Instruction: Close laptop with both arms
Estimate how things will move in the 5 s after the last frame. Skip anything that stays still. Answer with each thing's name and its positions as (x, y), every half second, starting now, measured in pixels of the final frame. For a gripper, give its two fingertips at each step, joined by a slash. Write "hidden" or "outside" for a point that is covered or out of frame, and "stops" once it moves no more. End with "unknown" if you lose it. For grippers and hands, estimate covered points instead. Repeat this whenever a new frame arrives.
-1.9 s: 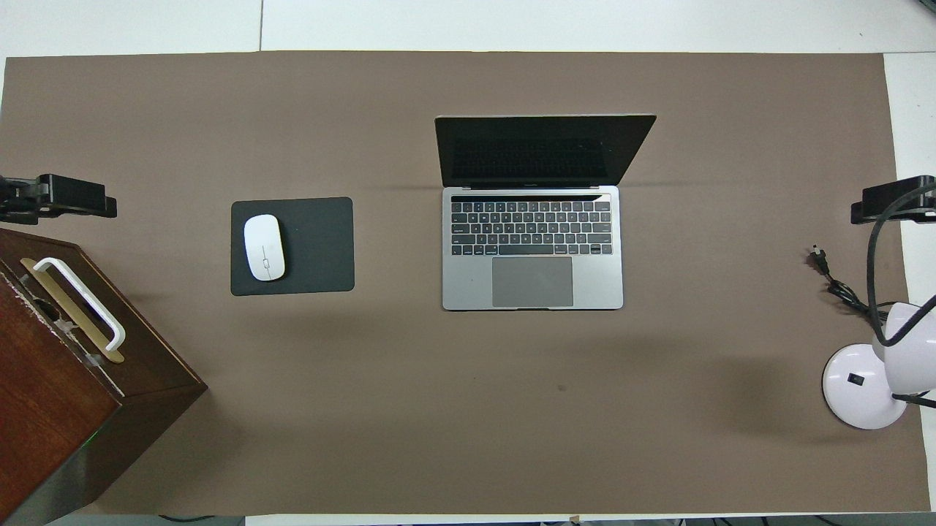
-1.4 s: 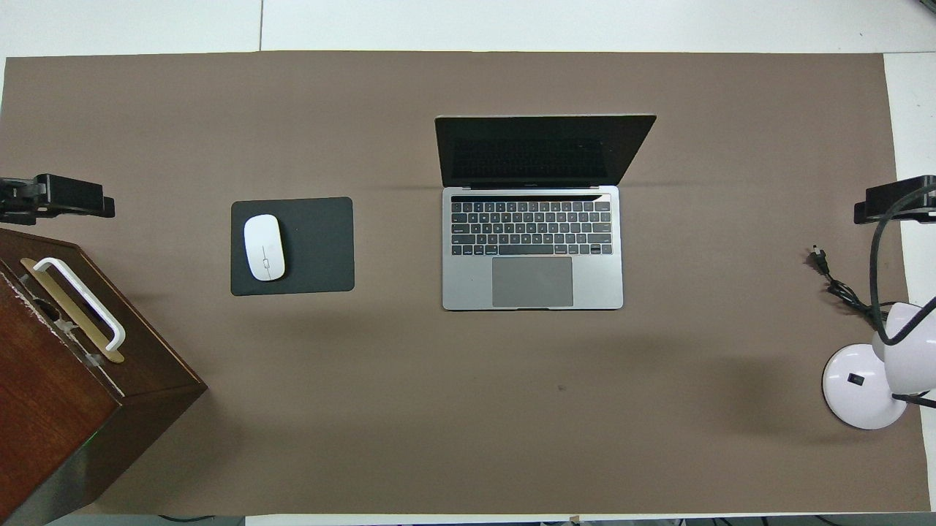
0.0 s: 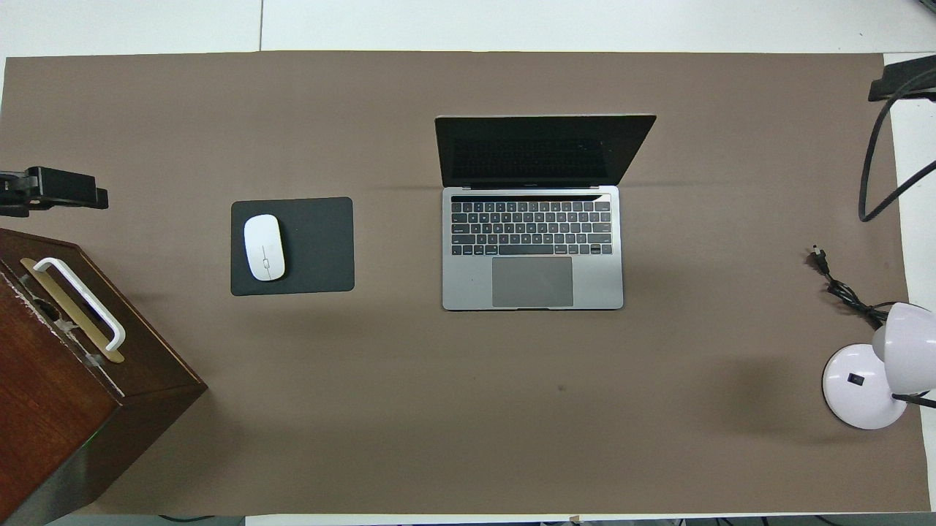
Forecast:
robot's left gripper: (96, 197)/(21, 206) (91, 195)/(16, 205) (92, 197)/(17, 207) (73, 185)/(47, 188) (65, 185)/(64, 185) (161, 187)/(160, 187) (267, 212)/(266, 212) (357, 235)/(357, 235) (406, 243)/(406, 243) (437, 254)/(437, 254) (462, 271)/(461, 271)
robot's right gripper: outside/(879, 87) outside/(869, 10) outside outside outside outside (544, 11)/(543, 11) (538, 24)/(538, 24) (526, 67)/(525, 67) (530, 92)/(529, 91) (527, 127)/(526, 127)

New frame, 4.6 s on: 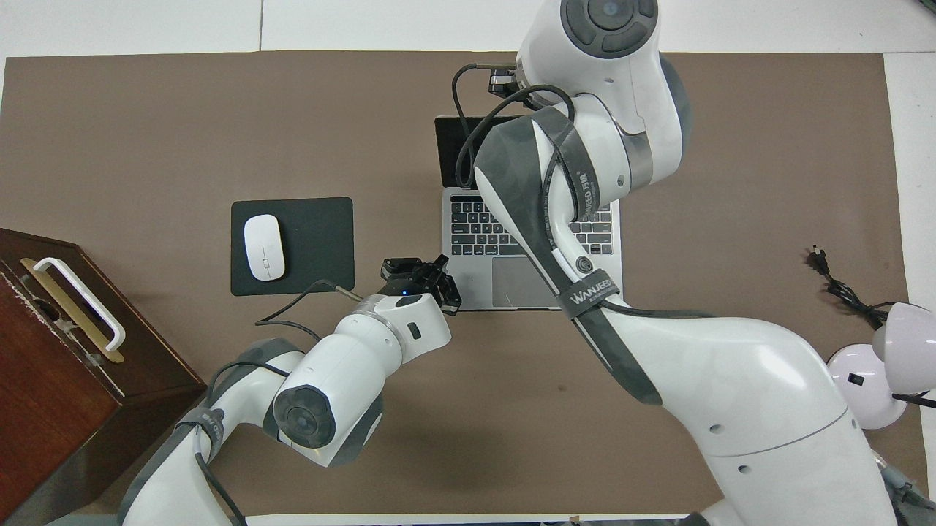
silver laptop: (537, 212) (537, 219) (537, 226) (537, 235) (536, 244) stops
robot's left gripper: (443, 257)/(442, 257) (462, 273)/(462, 272) (455, 288)/(455, 288) (456, 292)/(456, 291) stops
robot's right gripper: (530, 99)/(529, 98) (528, 131)/(527, 131) (530, 138)/(529, 138) (538, 153)/(537, 153) (546, 179)/(545, 179) (547, 190)/(546, 190) (556, 207)/(555, 207) (559, 231)/(559, 231) (565, 247)/(564, 246) (569, 259)/(569, 258) (572, 268)/(572, 268)

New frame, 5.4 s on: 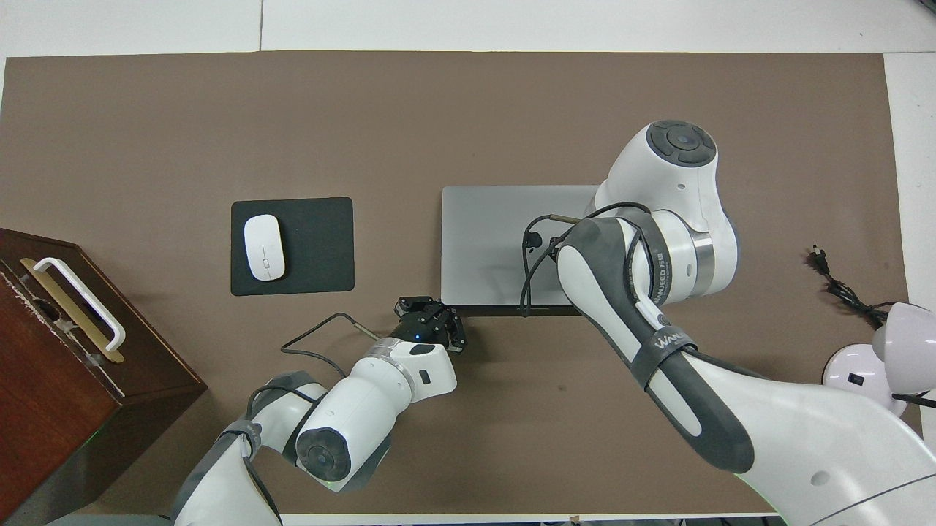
robot's left gripper: (452, 296)/(452, 296) (452, 296)/(452, 295) (452, 296)/(452, 295) (452, 295)/(452, 295) (450, 294)/(449, 293) (421, 289)/(420, 289) (376, 300)/(376, 299) (303, 290)/(302, 290) (216, 280)/(171, 271) (125, 259)/(51, 258) (81, 233)/outside
robot's right gripper: (574, 276)/(574, 275) (575, 278)/(574, 278) (575, 277)/(574, 277) (607, 212)/(607, 212) (678, 140)/(677, 140) (777, 105)/(744, 108) (921, 109)/(835, 115) (935, 108)/(847, 114) (920, 116)/(836, 120) (906, 155)/(827, 155) outside/(864, 186)

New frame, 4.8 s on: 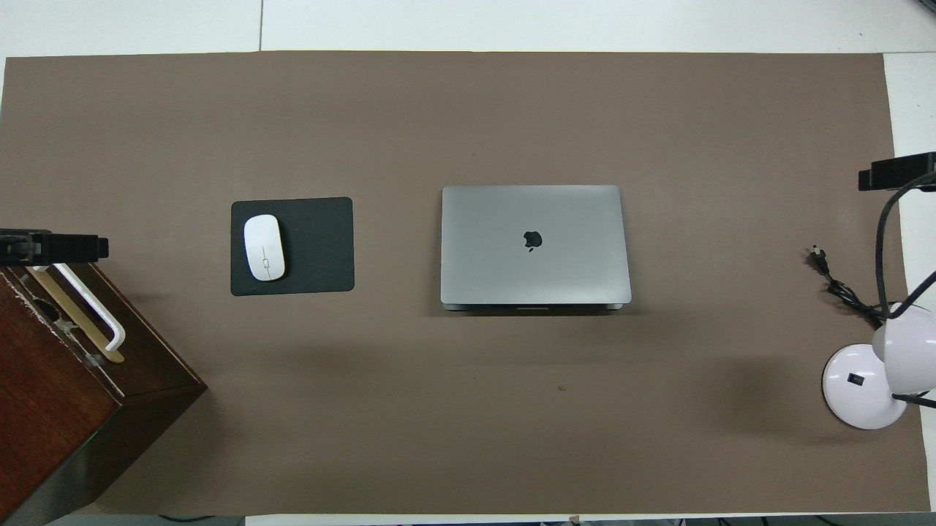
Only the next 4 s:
robot's left gripper: (97, 246)/(19, 246) (84, 231)/(2, 231) (111, 234)/(36, 234) (106, 221)/(29, 221) (115, 220)/(38, 218) (123, 217)/(45, 218) (123, 217)/(45, 218) (121, 217)/(43, 218) (108, 217)/(30, 220)
robot's right gripper: outside/(866, 179) outside/(869, 209) outside/(863, 222) outside/(857, 230) (923, 267)/(842, 269) (927, 274)/(846, 276) (929, 275)/(847, 276) outside/(864, 278) outside/(862, 277)

